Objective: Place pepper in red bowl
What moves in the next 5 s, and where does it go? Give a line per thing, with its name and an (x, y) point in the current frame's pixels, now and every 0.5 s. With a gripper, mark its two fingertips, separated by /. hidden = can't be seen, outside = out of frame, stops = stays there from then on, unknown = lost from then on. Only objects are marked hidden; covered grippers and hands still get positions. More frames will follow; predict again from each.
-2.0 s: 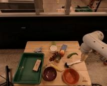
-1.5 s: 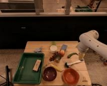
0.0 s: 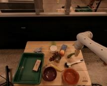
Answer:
robot's right gripper: (76, 57)/(73, 47) (75, 57)/(73, 47) (74, 57)/(72, 48) (74, 58)/(73, 49) (75, 58)/(73, 49) (75, 58)/(74, 49) (76, 58)/(74, 50) (76, 58)/(74, 51) (74, 55)/(73, 53) (73, 54)/(73, 53) (75, 53)/(75, 52)

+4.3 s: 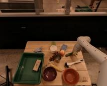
green chili pepper: (71, 54) (71, 54) (71, 54) (71, 54) (71, 54) (72, 54) (72, 54) (71, 56) (71, 58) (70, 60) (70, 62)
robot's right gripper: (73, 54)/(73, 53) (74, 53)/(74, 53) (76, 52)/(76, 51) (76, 51)/(75, 50) (75, 52)/(74, 51) (75, 52)/(74, 51) (74, 52)/(74, 52) (74, 54)/(73, 54) (73, 57)/(72, 56) (72, 60)/(72, 59) (71, 62)/(71, 62)

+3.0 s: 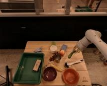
green chili pepper: (72, 54) (71, 56) (71, 58) (70, 60) (70, 62) (69, 64) (69, 66) (68, 68) (68, 70) (68, 72) (67, 74)
robot's right gripper: (74, 52)/(74, 52) (74, 54)/(73, 54) (73, 57)/(72, 56) (72, 60)/(72, 59) (71, 62)/(71, 62) (70, 65)/(70, 64) (69, 67)/(69, 66) (69, 69)/(68, 68) (68, 70)/(68, 70) (68, 71)/(68, 70) (69, 73)/(67, 71)

